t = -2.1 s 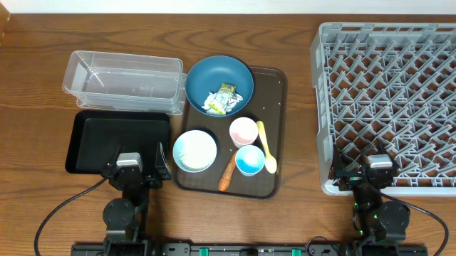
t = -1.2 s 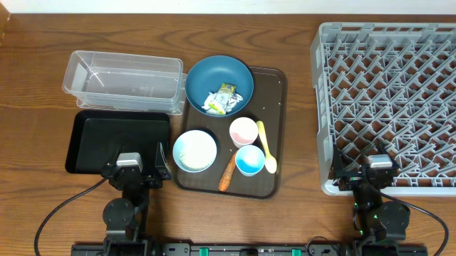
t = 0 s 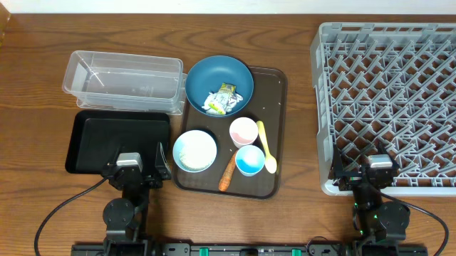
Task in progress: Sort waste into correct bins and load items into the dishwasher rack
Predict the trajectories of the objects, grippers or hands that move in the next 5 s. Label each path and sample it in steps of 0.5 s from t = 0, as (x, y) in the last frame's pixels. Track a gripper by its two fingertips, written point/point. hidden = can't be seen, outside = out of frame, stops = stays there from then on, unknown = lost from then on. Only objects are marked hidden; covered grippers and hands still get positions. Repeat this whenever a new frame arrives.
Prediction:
yellow-green wrapper: (222, 98) (222, 98) (222, 98) (222, 98) (222, 98) (222, 98) (220, 94) (213, 83) (194, 75) (172, 69) (153, 65)
crumpled white tissue: (228, 101) (228, 101) (228, 101) (228, 101) (228, 101) (228, 101) (228, 101) hidden hidden hidden (157, 89)
left gripper: (118, 145)/(160, 143) (118, 146)/(161, 144) (128, 123)/(164, 121) (136, 106)/(164, 105) (165, 103)/(187, 103) (196, 100)/(212, 102) (214, 95)/(225, 98) (209, 85)/(215, 87) (193, 80)/(198, 81) (173, 77)/(178, 78) (159, 75)/(165, 76)
right gripper: (335, 146)/(380, 143) (342, 144)/(387, 141) (351, 122)/(396, 121) (345, 101)/(382, 96) stops

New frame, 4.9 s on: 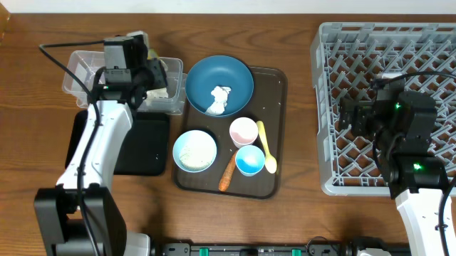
yellow-green wrapper: (152, 64) (157, 75) (160, 84) stops
crumpled white tissue: (219, 100) (219, 100) (219, 100) hidden hidden (209, 67) hidden (157, 90) stops
left gripper: (155, 74)/(161, 75) (186, 81)/(193, 83) (211, 88)/(220, 90) (213, 93)/(221, 95) (216, 98)/(223, 101) (206, 78)/(212, 80) (162, 73)/(167, 73) (145, 74)/(157, 74) (187, 97)/(198, 95) (223, 122)/(232, 119) (228, 132)/(237, 129)

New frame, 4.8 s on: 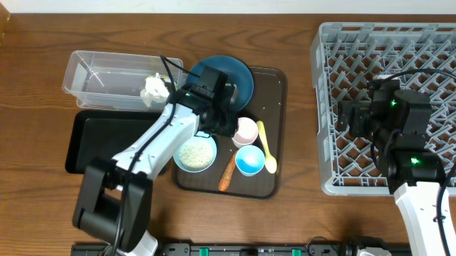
pink cup: (244, 132) (244, 129) (246, 89) (255, 70) (281, 86) (283, 86) (284, 86) (285, 82) (300, 76) (362, 62) hidden
left gripper: (227, 134)/(237, 130) (230, 130)/(236, 128) (231, 94)/(235, 90) (238, 74)/(243, 70) (261, 86)/(266, 82) (265, 87)/(270, 84) (266, 87)/(272, 84) (262, 87)/(266, 80) (235, 96)/(239, 87) (193, 100)/(197, 89) (183, 98)/(188, 87)
right gripper: (341, 103)/(378, 97) (341, 103)/(378, 97) (309, 99)/(335, 81) (289, 105)/(299, 75) (284, 109)/(291, 73) (278, 106)/(287, 72) (276, 104)/(286, 72) (277, 100)/(289, 73) (291, 90)/(307, 72) (349, 76)/(368, 63) (424, 116)/(439, 106)

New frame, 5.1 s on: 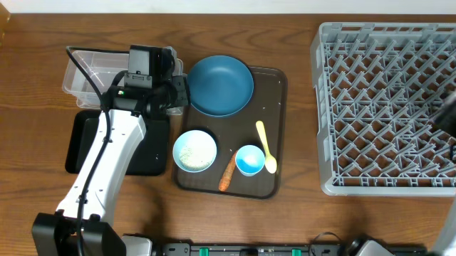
light blue cup: (250, 161) (250, 161) (250, 161) (250, 161) (250, 161) (250, 161) (250, 161) (250, 161) (250, 161) (250, 161) (248, 138)
left gripper: (182, 98)/(187, 87) (182, 98)/(187, 87) (182, 98)/(187, 87) (182, 98)/(187, 87) (182, 98)/(187, 87) (182, 98)/(187, 87) (182, 101)/(187, 89) (190, 111)/(196, 101) (211, 134)/(218, 127) (232, 157)/(240, 153) (234, 139)/(241, 136)
right gripper: (438, 127)/(452, 117) (440, 138)/(455, 129) (437, 141)/(454, 134) (436, 141)/(454, 137) (433, 134)/(454, 139) (431, 127)/(455, 140) (427, 115)/(451, 131) (414, 106)/(434, 118) (385, 104)/(396, 102) (356, 101)/(358, 87) (354, 98)/(354, 80)

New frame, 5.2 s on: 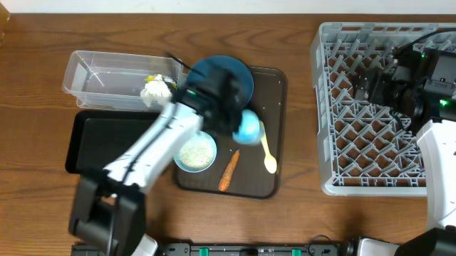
light blue cup: (247, 127) (246, 65) (258, 70) (261, 72) (261, 72) (261, 72) (268, 71) (284, 69) hidden hidden hidden
left gripper: (233, 128)/(239, 124) (229, 71)/(234, 67) (240, 75)/(245, 72) (242, 76)/(247, 73) (242, 76)/(247, 73) (242, 78)/(247, 71) (234, 87)/(239, 78) (217, 102)/(222, 96) (206, 102)/(211, 93) (195, 101)/(200, 91) (191, 101)/(196, 90)
right gripper: (356, 96)/(356, 78) (320, 93)/(321, 71) (277, 93)/(284, 60) (264, 90)/(268, 53) (260, 89)/(263, 55) (258, 87)/(262, 57) (264, 84)/(272, 60) (277, 78)/(292, 64) outside outside outside

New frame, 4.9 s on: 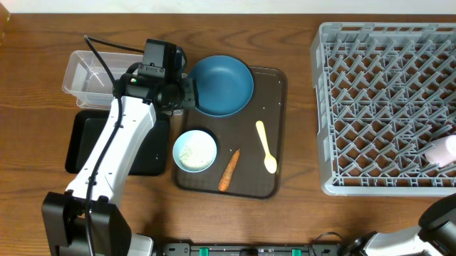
dark blue plate: (219, 86) (219, 86) (219, 86) (219, 86) (219, 86) (219, 86) (225, 88) (245, 77) (327, 38) (418, 26) hidden
left gripper: (191, 101)/(196, 90) (191, 102)/(196, 91) (191, 102)/(196, 91) (191, 102)/(196, 91) (182, 107)/(188, 95) (138, 114)/(147, 105) stops
right gripper: outside outside outside (422, 77)/(419, 63) (301, 74)/(294, 58) (252, 85)/(248, 73) (251, 87)/(250, 79) (268, 75)/(268, 68) (346, 41)/(345, 33) (424, 33)/(424, 26) outside

